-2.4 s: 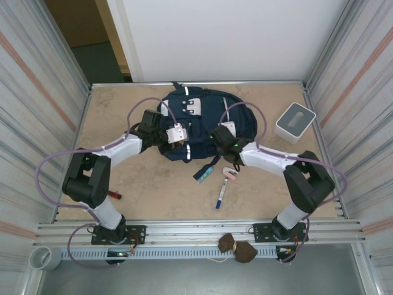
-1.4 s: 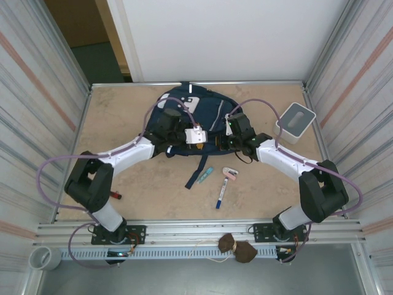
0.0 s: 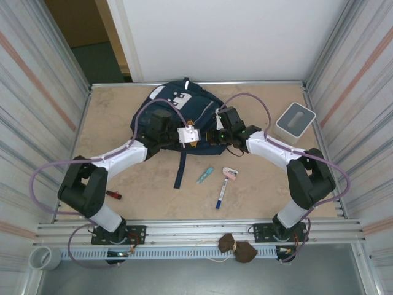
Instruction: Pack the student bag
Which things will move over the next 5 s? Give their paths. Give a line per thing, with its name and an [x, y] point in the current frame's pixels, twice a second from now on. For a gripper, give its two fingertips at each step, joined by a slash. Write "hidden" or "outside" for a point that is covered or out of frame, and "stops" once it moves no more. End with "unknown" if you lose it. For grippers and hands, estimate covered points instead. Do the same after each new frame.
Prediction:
navy blue backpack: [179, 118] [178, 118] [176, 119] [174, 119] [173, 119] [172, 120] [171, 121] [171, 124] [170, 125] stops
robot's left gripper: [194, 127]/[196, 140] [193, 131]/[193, 132] [177, 126]/[179, 131] [187, 126]/[190, 139] [180, 130]/[180, 132] [168, 123]/[173, 133] [186, 126]/[188, 134] [171, 129]/[172, 130] [183, 125]/[187, 139] [180, 128]/[181, 129] [169, 126]/[173, 133]
robot's right gripper: [209, 136]/[209, 136] [211, 134]/[212, 134] [205, 130]/[206, 130] [201, 132]/[201, 132] [202, 131]/[202, 131] [202, 127]/[203, 127] [199, 131]/[199, 131] [200, 128]/[201, 128] [201, 129]/[201, 129] [200, 129]/[200, 129] [198, 127]/[198, 127]

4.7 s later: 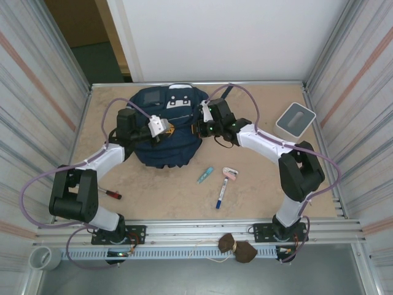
navy blue backpack: [168, 125] [168, 127] [168, 128] [169, 130] [170, 130] [171, 130] [172, 130] [201, 122] [200, 119] stops
robot's left gripper: [172, 128]/[173, 129] [176, 128]/[180, 141] [186, 128]/[187, 132] [177, 131]/[177, 133] [175, 132]/[176, 134] [174, 132]/[175, 134] [176, 134]/[176, 136] [171, 123]/[175, 130] [156, 118]/[169, 122] [176, 123]/[195, 132] [175, 124]/[193, 134]
robot's right gripper: [195, 127]/[195, 127] [198, 128]/[198, 128] [196, 132]/[196, 132] [199, 129]/[199, 129] [204, 126]/[204, 126] [220, 115]/[229, 118] [211, 116]/[213, 117] [234, 133]/[234, 133] [219, 136]/[228, 136] [217, 130]/[226, 131] [218, 130]/[227, 131]

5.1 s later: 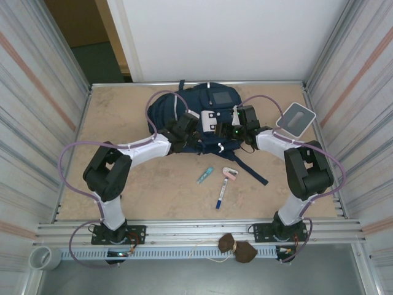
navy blue backpack: [196, 119] [196, 119] [196, 119] [196, 119] [198, 120] [200, 120] [202, 120] [204, 119] stops
robot's left gripper: [174, 124]/[192, 134] [164, 130]/[179, 136] [162, 134]/[169, 135] [165, 135]/[165, 135] [168, 137]/[168, 137] [174, 139]/[174, 139] [192, 143]/[193, 144] [193, 143]/[193, 143] [193, 147]/[194, 148] [193, 146]/[193, 147] [193, 144]/[193, 144]
robot's right gripper: [218, 130]/[227, 131] [218, 130]/[227, 131] [218, 130]/[227, 131] [221, 130]/[230, 131] [224, 129]/[234, 131] [231, 140]/[240, 144] [240, 117]/[249, 122] [216, 140]/[227, 143] [217, 142]/[228, 146] stops

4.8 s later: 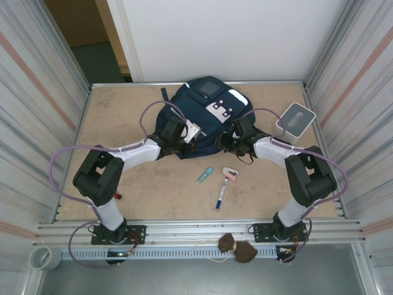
navy blue backpack: [204, 117] [207, 117] [209, 117] [209, 117] [209, 117] [209, 117] [209, 117] [204, 118] [198, 118] stops
robot's left gripper: [193, 145]/[193, 145] [187, 141]/[187, 141] [182, 140]/[183, 141] [183, 144]/[184, 144] [183, 139]/[189, 143] [185, 138]/[193, 143] [186, 138]/[187, 138] [179, 138]/[180, 138] [174, 137]/[174, 137] [195, 141]/[196, 142] [191, 145]/[192, 145]
robot's right gripper: [219, 143]/[231, 147] [231, 141]/[231, 141] [230, 135]/[238, 137] [213, 134]/[220, 138] [215, 136]/[215, 136] [214, 133]/[215, 133] [216, 133]/[217, 133] [224, 133]/[224, 133] [214, 121]/[214, 121] [224, 127]/[235, 132] [225, 137]/[225, 137]

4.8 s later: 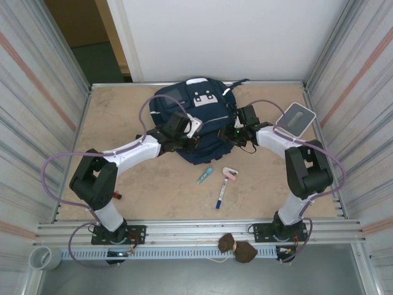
pink and white stapler: [230, 173] [230, 173] [230, 173] [230, 173] [230, 173] [230, 173] [231, 173] [236, 173] [241, 172] [230, 156] [210, 130]
robot's left gripper: [196, 142]/[196, 142] [178, 142]/[178, 142] [173, 135]/[175, 136] [182, 126]/[195, 137] [204, 124]/[213, 138] [203, 121]/[208, 129] [202, 117]/[203, 117] [200, 119]/[201, 119] [200, 120]/[201, 120] [200, 119]/[201, 119] [201, 110]/[201, 110]
robot's right gripper: [221, 136]/[228, 139] [230, 136]/[230, 136] [230, 136]/[230, 136] [232, 132]/[243, 133] [239, 141]/[255, 143] [240, 147]/[257, 150] [226, 169]/[246, 165] [228, 169]/[244, 164] [235, 172]/[249, 171] [238, 163]/[243, 163] [212, 122]/[216, 125]

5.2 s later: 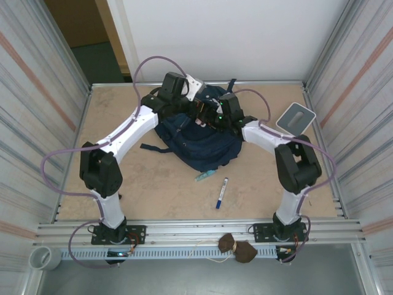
pink and white stapler: [201, 119] [198, 119] [195, 119] [193, 119] stops
teal highlighter: [205, 175] [204, 175] [203, 175] [200, 174] [199, 164] [198, 150] [212, 135] [214, 131] [204, 128] [194, 122] [194, 122]
robot's left gripper: [201, 105]/[202, 105] [199, 103]/[199, 103] [199, 102]/[199, 102] [199, 102]/[199, 102] [198, 102]/[199, 102] [199, 103]/[199, 103] [198, 106]/[198, 107] [197, 109]/[197, 110] [196, 110]/[197, 110] [195, 111]/[196, 111] [195, 114]/[196, 115]
robot's right gripper: [199, 116]/[205, 121] [201, 128]/[214, 131] [202, 179]/[217, 171] [195, 187]/[205, 178] [193, 183]/[196, 180] [189, 167]/[192, 165] [212, 138]/[215, 138] [216, 132]/[218, 132] [201, 124]/[203, 125] [204, 122]/[211, 126] [208, 161]/[225, 159]

